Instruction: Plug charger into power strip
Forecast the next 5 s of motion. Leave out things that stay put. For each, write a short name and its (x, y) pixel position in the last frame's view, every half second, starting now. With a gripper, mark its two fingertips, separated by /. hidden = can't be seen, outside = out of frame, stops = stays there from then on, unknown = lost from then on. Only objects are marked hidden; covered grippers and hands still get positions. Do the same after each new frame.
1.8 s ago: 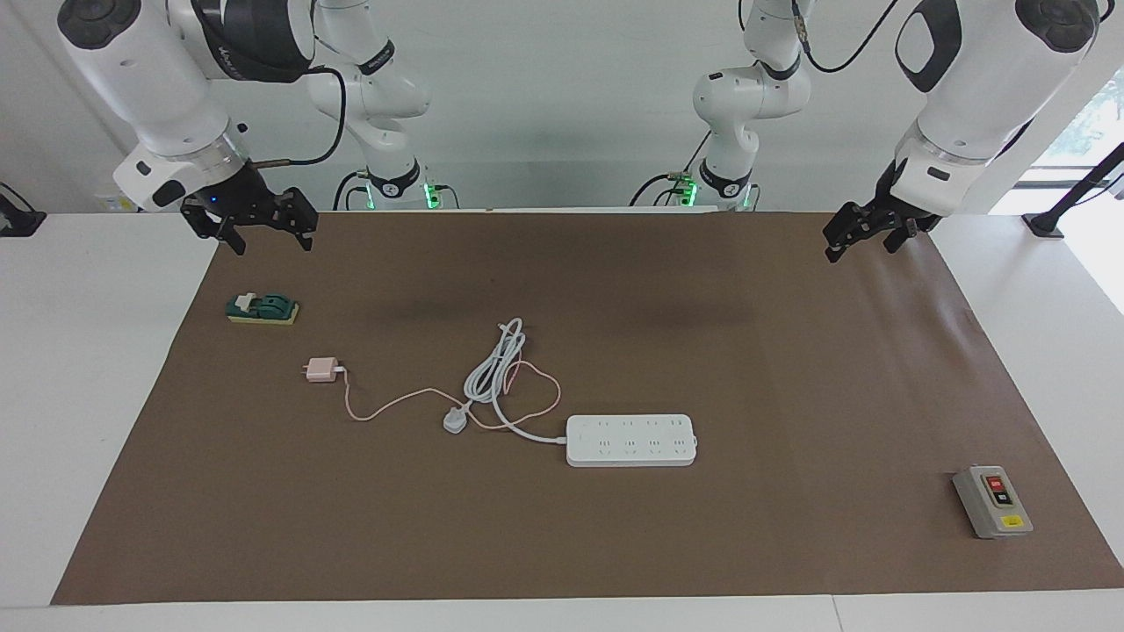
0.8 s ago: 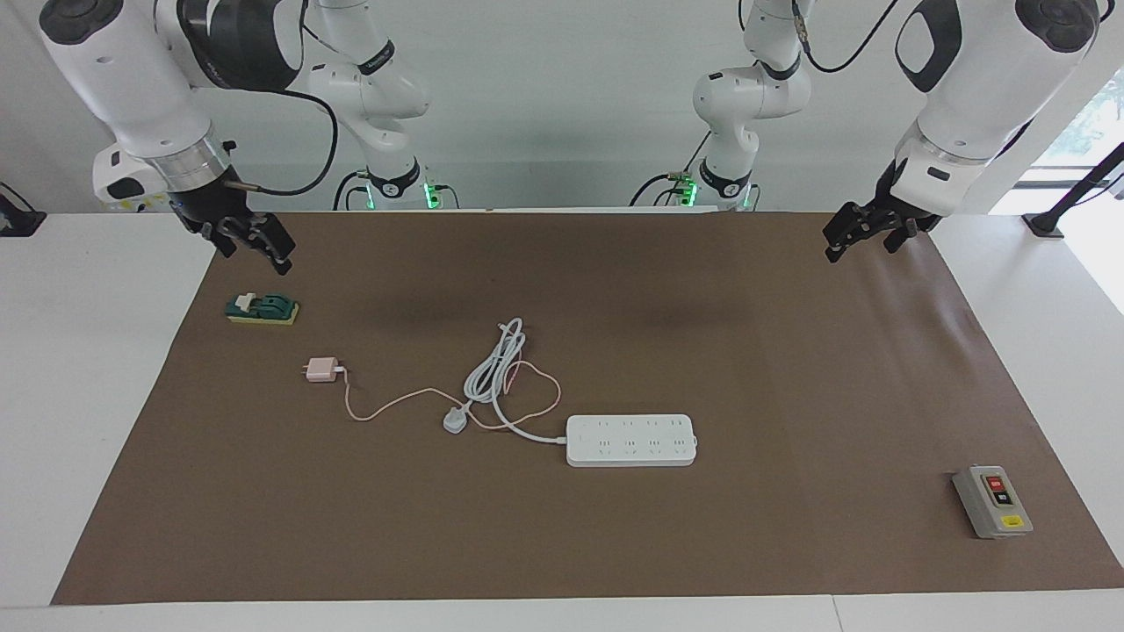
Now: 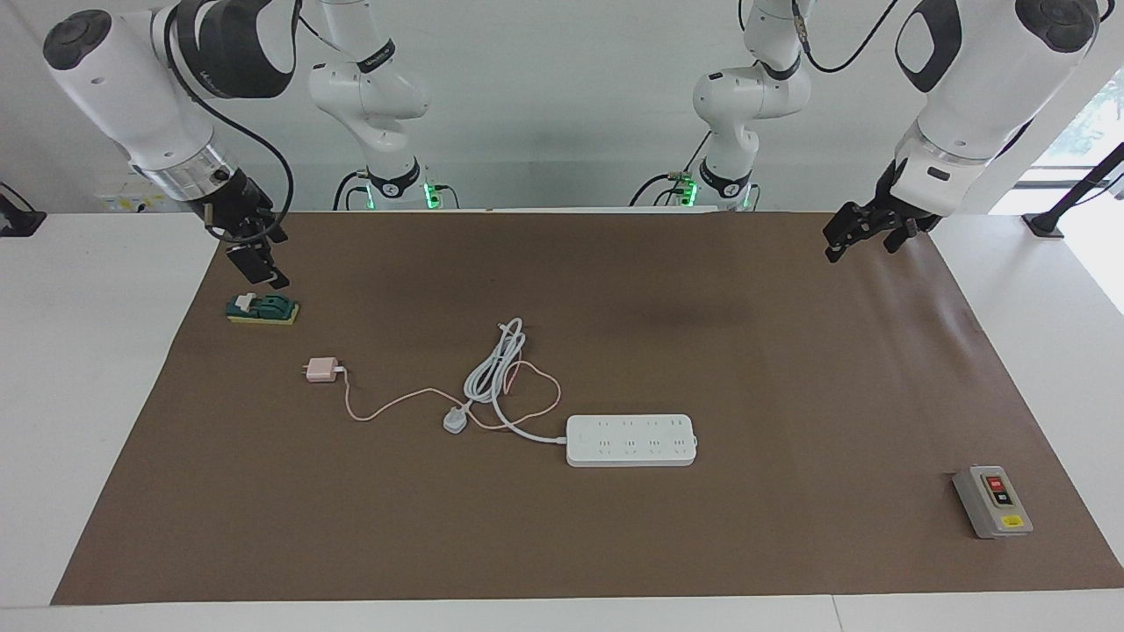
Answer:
robot's left gripper: (834, 256)/(887, 247) (834, 256)/(887, 247) (834, 256)/(887, 247) (834, 256)/(887, 247) (834, 256)/(887, 247) (835, 256)/(888, 247) (821, 263)/(866, 259) (785, 270)/(812, 273) (777, 279)/(797, 290) (771, 279)/(778, 300) (756, 279)/(758, 304)
robot's right gripper: (281, 241)/(283, 283) (273, 259)/(263, 303) (278, 304)/(274, 347) (287, 331)/(282, 374) (291, 334)/(285, 377) (292, 339)/(285, 382) (309, 341)/(303, 384) (317, 340)/(310, 382) (319, 341)/(314, 381) (319, 343)/(316, 380) (321, 354)/(319, 374)

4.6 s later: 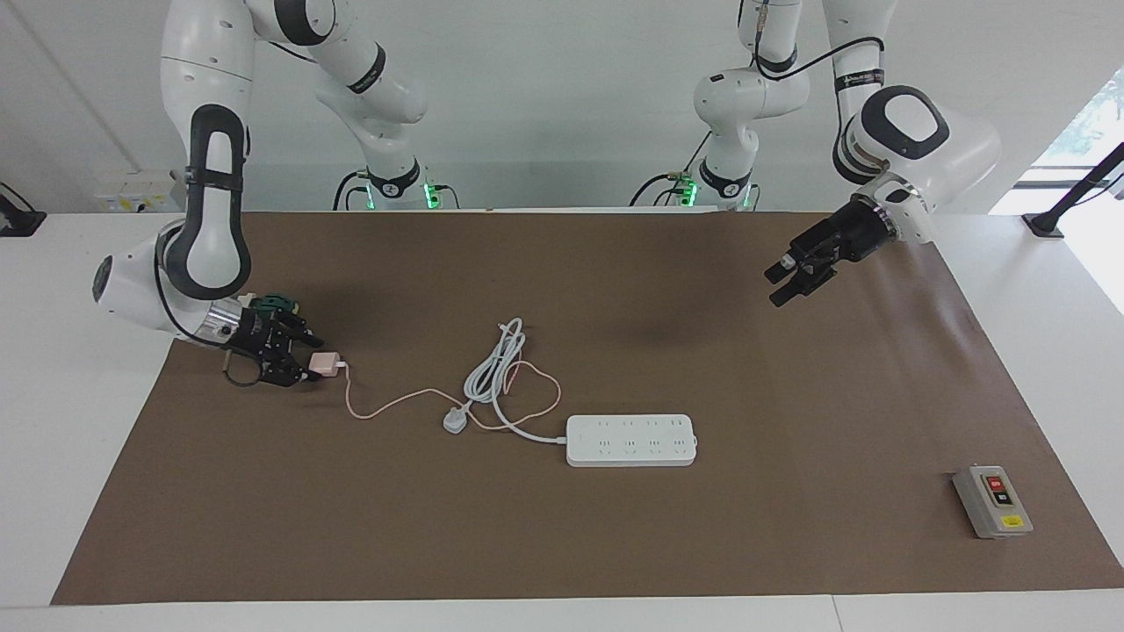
pink charger with cable: (323, 363) (326, 364) (347, 359) (439, 345) (527, 336) (577, 334) (597, 337) (606, 337) stops
robot's left gripper: (772, 279)/(776, 301) (750, 279)/(752, 305) (720, 278)/(723, 309) (702, 283)/(704, 315) (686, 282)/(687, 314) (683, 278)/(677, 306) (665, 285)/(655, 312) (644, 298)/(636, 325) (643, 316)/(636, 349) (637, 316)/(631, 347) (618, 316)/(613, 346)
robot's right gripper: (320, 345)/(317, 378) (318, 357)/(315, 376) (338, 357)/(340, 376) (430, 339)/(434, 361) (514, 329)/(517, 353) (567, 323)/(570, 347) (586, 329)/(589, 352) (597, 330)/(600, 352) stops

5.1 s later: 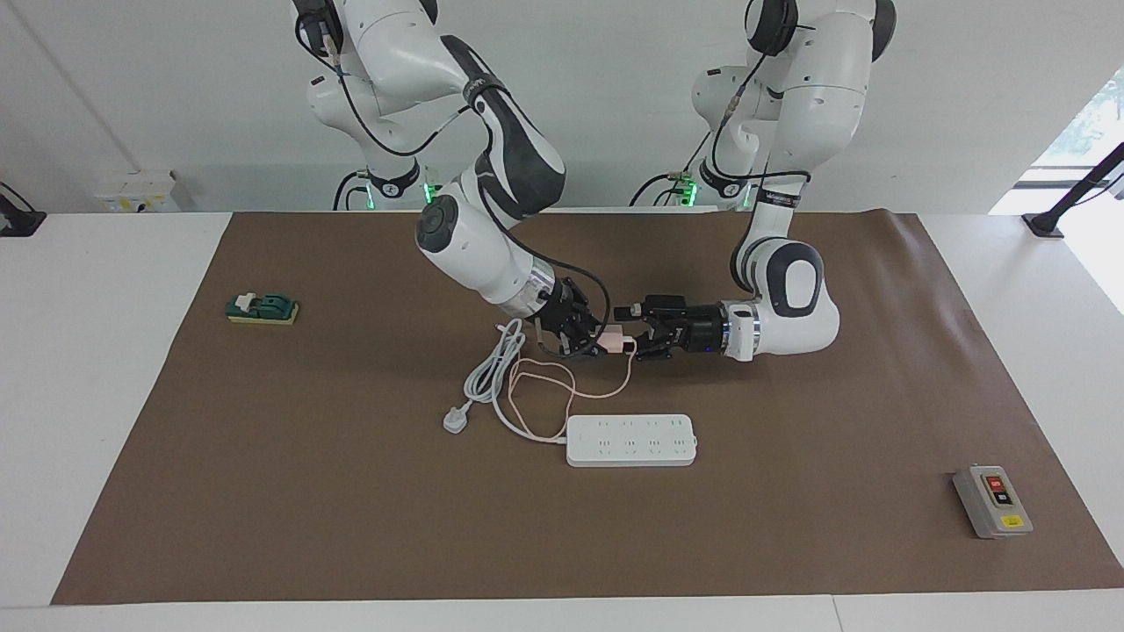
pink charger with cable: (608, 339) (609, 339) (611, 337) (610, 335) (629, 334) (662, 343) (692, 358) (692, 377) (691, 409) (689, 419) (685, 423)
robot's left gripper: (617, 316)/(612, 346) (612, 330)/(610, 343) (613, 339)/(613, 339) (612, 337)/(612, 337) (633, 335)/(633, 336) (668, 343)/(668, 343) (695, 356)/(695, 357) (694, 376)/(694, 376) (695, 411)/(695, 412) (697, 419)/(697, 420) (686, 425)/(686, 426)
robot's right gripper: (598, 330)/(601, 353) (598, 330)/(601, 353) (599, 329)/(602, 351) (598, 322)/(602, 357) (591, 318)/(596, 364) (531, 327)/(537, 374) (454, 325)/(466, 368) (371, 316)/(397, 347) (305, 291)/(348, 308) (278, 277)/(333, 279) (260, 276)/(321, 270)

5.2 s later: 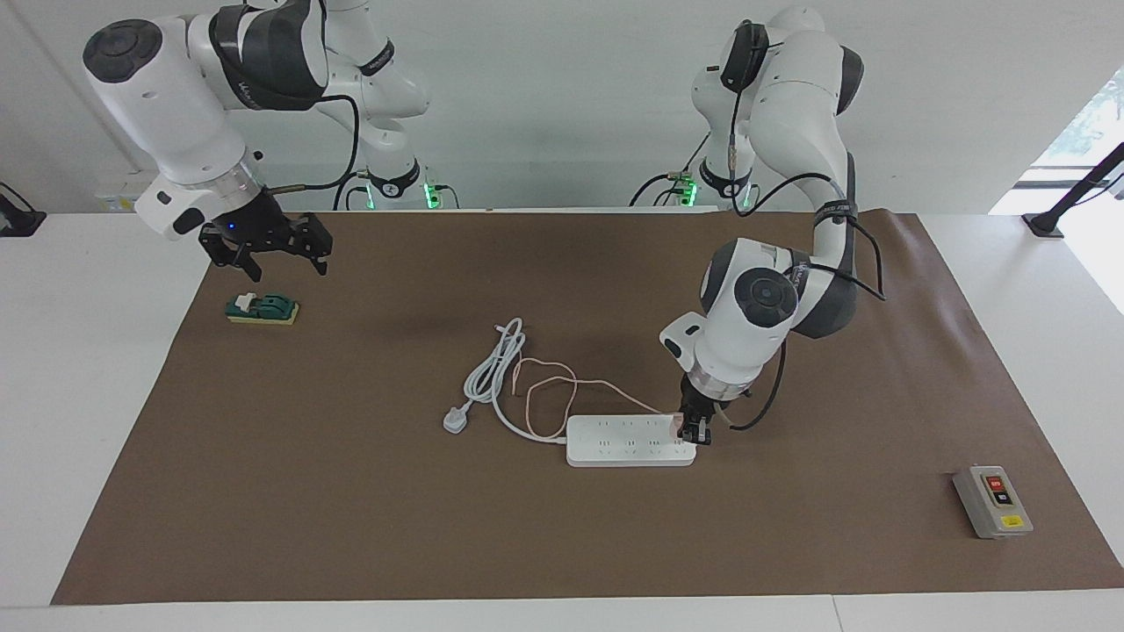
robot's right gripper: (260, 276)/(321, 270) (251, 264)/(312, 258) (239, 267)/(302, 263) stops

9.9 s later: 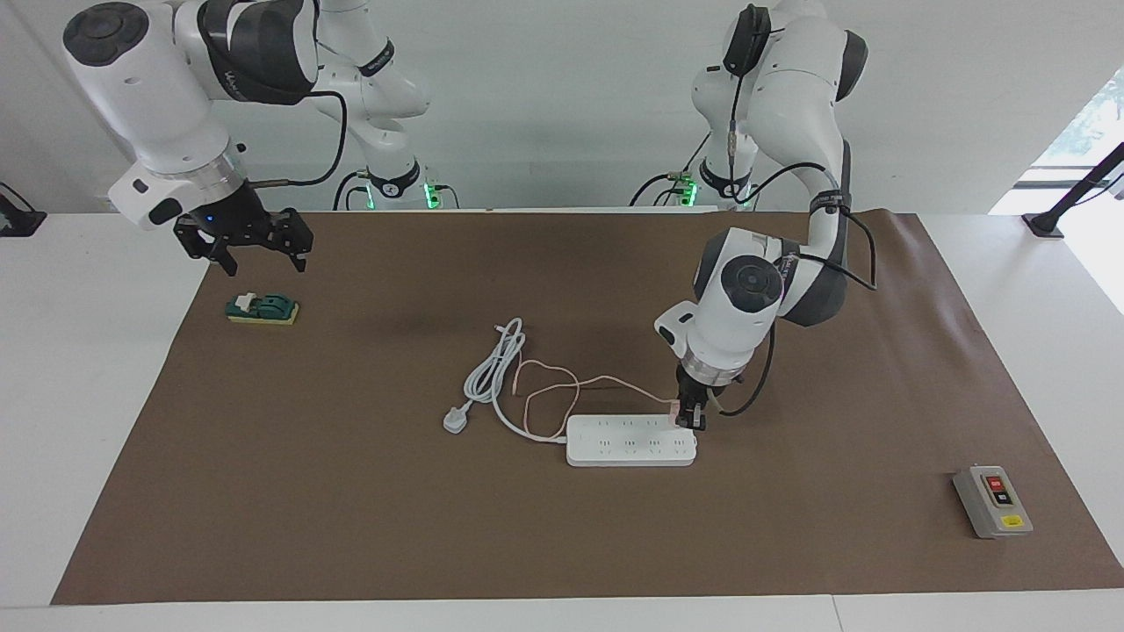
robot's left gripper: (683, 414)/(683, 414) (680, 414)/(680, 415) (681, 414)/(681, 415) (680, 416)/(680, 417) (679, 416)/(679, 417) (680, 417)/(680, 417) (680, 417)/(680, 418) (681, 417)/(681, 418) (681, 418)/(681, 418) (681, 418)/(681, 419) (673, 380)/(681, 427)

